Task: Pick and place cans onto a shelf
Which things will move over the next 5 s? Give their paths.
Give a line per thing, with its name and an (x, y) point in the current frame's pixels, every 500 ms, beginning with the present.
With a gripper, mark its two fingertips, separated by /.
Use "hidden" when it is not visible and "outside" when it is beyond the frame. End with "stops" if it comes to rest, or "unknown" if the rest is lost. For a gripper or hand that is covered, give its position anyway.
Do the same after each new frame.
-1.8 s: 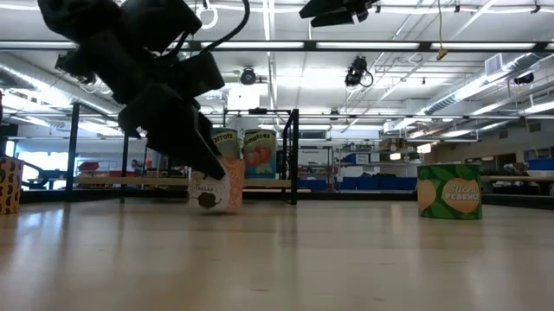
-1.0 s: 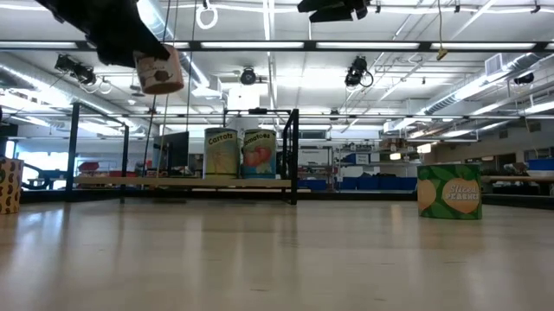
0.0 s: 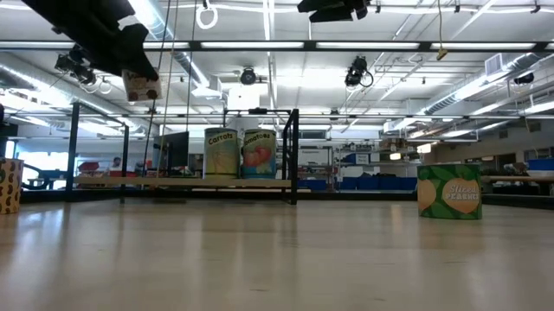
small pink and white can: (142, 85) (143, 89) (148, 92) (152, 93) (155, 103) (161, 117) (170, 134) (176, 150) (181, 153) (185, 155) (188, 156)
robot's left gripper: (138, 78)/(155, 77) (131, 86)/(155, 80) (139, 92)/(164, 85) (142, 92)/(166, 85) (140, 96)/(166, 89) (146, 110)/(173, 107) (152, 136)/(179, 131) (170, 150)/(195, 146) (171, 152)/(196, 148) (175, 154)/(199, 150) (177, 153)/(200, 150)

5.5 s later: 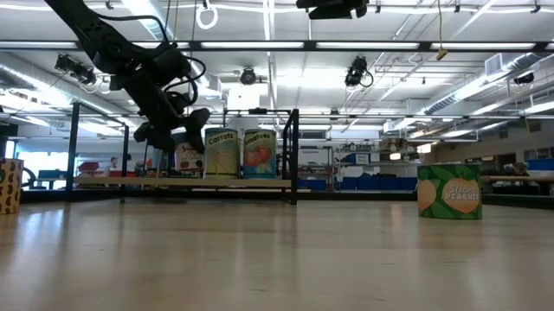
robot's left gripper: (180, 155)/(202, 151) (176, 156)/(197, 153) (176, 155)/(197, 152) (176, 155)/(197, 152) (176, 156)/(198, 152) (180, 157)/(200, 153) (181, 156)/(200, 152) (185, 150)/(205, 146) (193, 150)/(207, 148) (182, 153)/(195, 157) (185, 159)/(198, 161)
robot's right gripper: (297, 6)/(309, 16) (297, 6)/(309, 16) (297, 6)/(309, 16) (297, 6)/(309, 16) (297, 6)/(309, 17) (297, 6)/(309, 16) (297, 6)/(309, 16) (296, 3)/(309, 14) outside (298, 1)/(304, 15) outside/(304, 12)

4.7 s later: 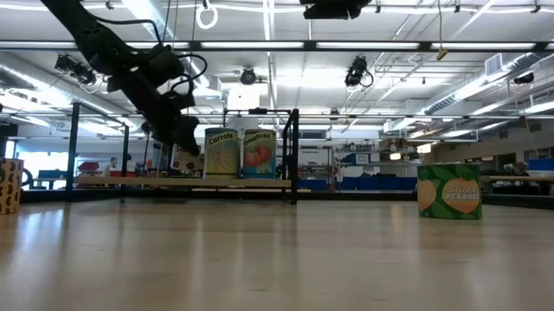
robot's left gripper: (183, 150)/(197, 153) (188, 161)/(200, 163) (187, 161)/(201, 163) (184, 147)/(200, 149) (177, 117)/(194, 108) (180, 106)/(201, 86) (189, 101)/(205, 81) (189, 101)/(205, 81) (187, 104)/(203, 84) (187, 104)/(203, 84) (195, 96)/(205, 73)
robot's right gripper: (299, 1)/(304, 16) outside/(304, 14) outside/(305, 17) outside/(305, 19) outside/(304, 17) outside/(303, 13) outside/(303, 13) outside/(303, 13) outside/(303, 13) outside/(303, 13) outside

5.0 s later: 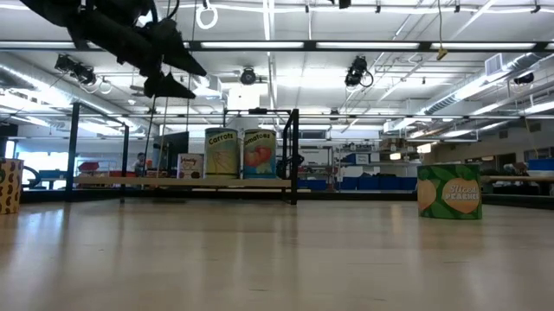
green sliced peaches can: (449, 192) (449, 192) (449, 192) (371, 191) (293, 190) (230, 189) (217, 189) (217, 189) (200, 167) (179, 140) (158, 113)
robot's left gripper: (195, 96)/(205, 73) (194, 82)/(185, 47) (192, 51)/(163, 7) (175, 54)/(133, 6) (168, 75)/(137, 36) (165, 121)/(133, 97) (218, 166)/(193, 158) (236, 185)/(219, 185) (219, 171)/(204, 171) (153, 85)/(145, 76) (163, 109)/(161, 108)
robot's right gripper: outside (339, 34)/(344, 64) (473, 104)/(464, 113) (504, 178)/(482, 173) (332, 205)/(327, 202) (294, 138)/(292, 138) (326, 90)/(326, 92) (330, 97)/(329, 97) (372, 111)/(369, 110) (379, 109)/(374, 109) (372, 110)/(367, 109)

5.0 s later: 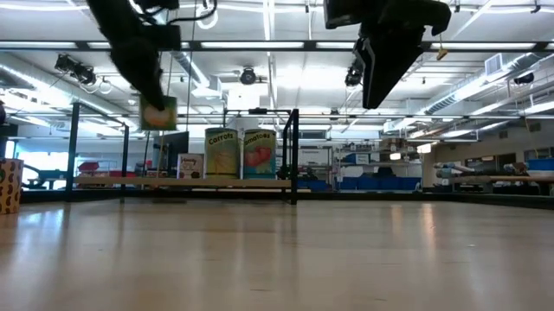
green sliced peaches can: (158, 113) (177, 151) (180, 162) stops
robot's left gripper: (163, 109)/(161, 108) (180, 144)/(182, 146) (183, 154)/(185, 156) (188, 155)/(189, 156) (185, 157)/(185, 158) (187, 157)/(187, 158) (186, 152)/(187, 153) (179, 120)/(179, 116) (152, 54)/(135, 24) (20, 36)/outside outside
robot's right gripper: (372, 110)/(367, 109) (380, 107)/(374, 108) (380, 108)/(375, 109) (382, 109)/(377, 111) (383, 109)/(378, 112) (382, 109)/(378, 112) (383, 110)/(379, 112) (384, 110)/(380, 113) (384, 109)/(380, 112) (356, 100)/(356, 105) (341, 92)/(341, 98)

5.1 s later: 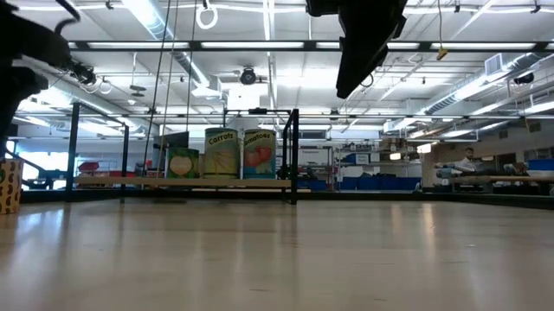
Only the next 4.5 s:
orange can with dark spots: (3, 186) (5, 182) (6, 178) (64, 121) (119, 136) (128, 161) stops
robot's left gripper: outside (13, 163)/outside (13, 174)/outside (93, 103)/(73, 91) (123, 133)/(118, 132) (132, 153)/(129, 154) (131, 154)/(130, 154) (132, 154)/(131, 154) (150, 135)/(150, 133) (189, 148)/(183, 147)
robot's right gripper: (341, 91)/(342, 98) (341, 90)/(341, 97) (341, 90)/(342, 97) (348, 88)/(347, 95) (357, 80)/(354, 89) (362, 77)/(359, 86) (362, 77)/(359, 86) (361, 77)/(358, 87) (362, 79)/(360, 89) (358, 83)/(355, 91)

